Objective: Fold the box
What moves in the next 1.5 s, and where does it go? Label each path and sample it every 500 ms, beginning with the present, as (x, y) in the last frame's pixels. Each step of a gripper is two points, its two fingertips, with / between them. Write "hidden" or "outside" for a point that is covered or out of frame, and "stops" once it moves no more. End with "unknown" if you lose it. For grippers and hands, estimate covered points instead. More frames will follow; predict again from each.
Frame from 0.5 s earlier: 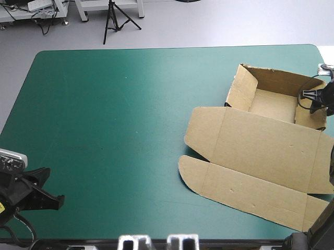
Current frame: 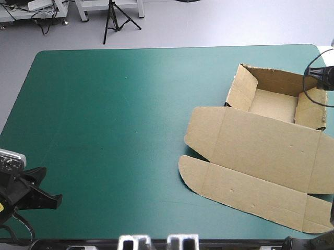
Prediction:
left gripper: (45, 169)/(61, 197) (51, 188)/(66, 220) (65, 198)/(77, 234) (74, 203)/(84, 240)
right gripper: (306, 73)/(307, 70) (279, 129)/(279, 126) (268, 195)/(268, 191) (264, 216)/(264, 211)

